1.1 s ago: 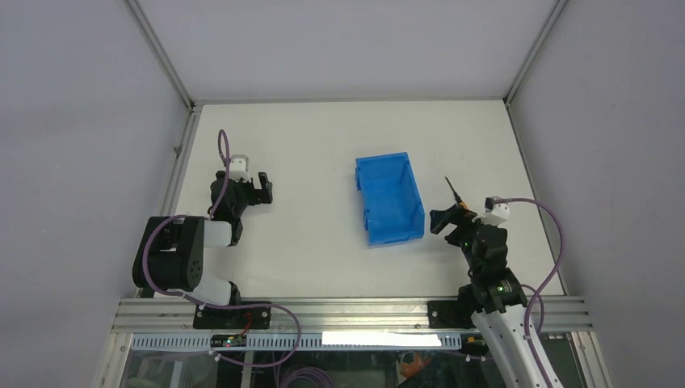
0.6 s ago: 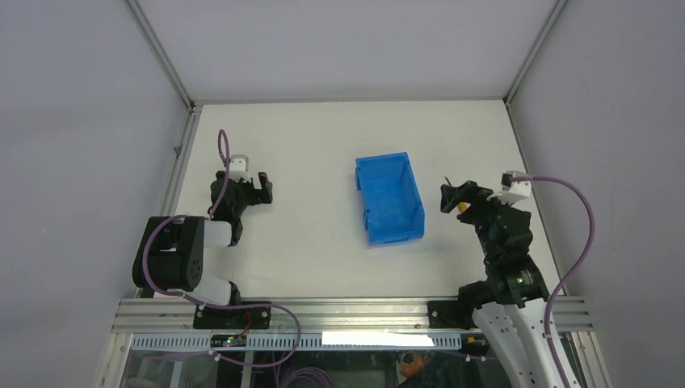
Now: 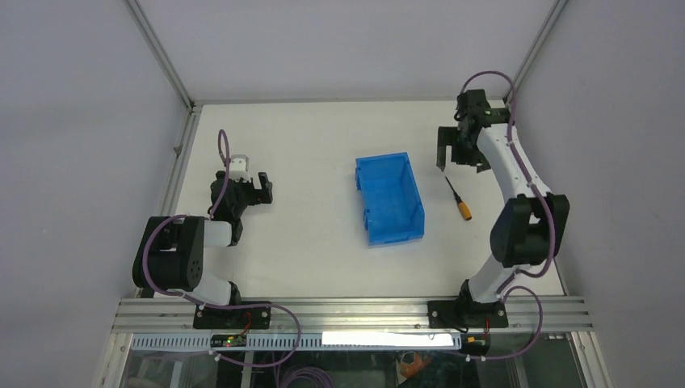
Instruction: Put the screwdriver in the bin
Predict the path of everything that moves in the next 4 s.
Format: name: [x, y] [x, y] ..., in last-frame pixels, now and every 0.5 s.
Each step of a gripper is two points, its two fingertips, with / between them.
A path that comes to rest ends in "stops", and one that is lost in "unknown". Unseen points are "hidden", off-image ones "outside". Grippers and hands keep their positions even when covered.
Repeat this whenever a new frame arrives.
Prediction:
orange-handled screwdriver: [458, 200] [458, 200] [457, 192] [444, 177] [394, 195] [383, 204] stops
robot's right gripper: [445, 168]/[477, 170] [447, 212]/[472, 212] [457, 210]/[461, 210] [443, 188]/[448, 189] [385, 204]/[390, 204] [384, 218]/[389, 217] [384, 203]/[396, 200] [426, 176]/[459, 178] [444, 201]/[474, 211]

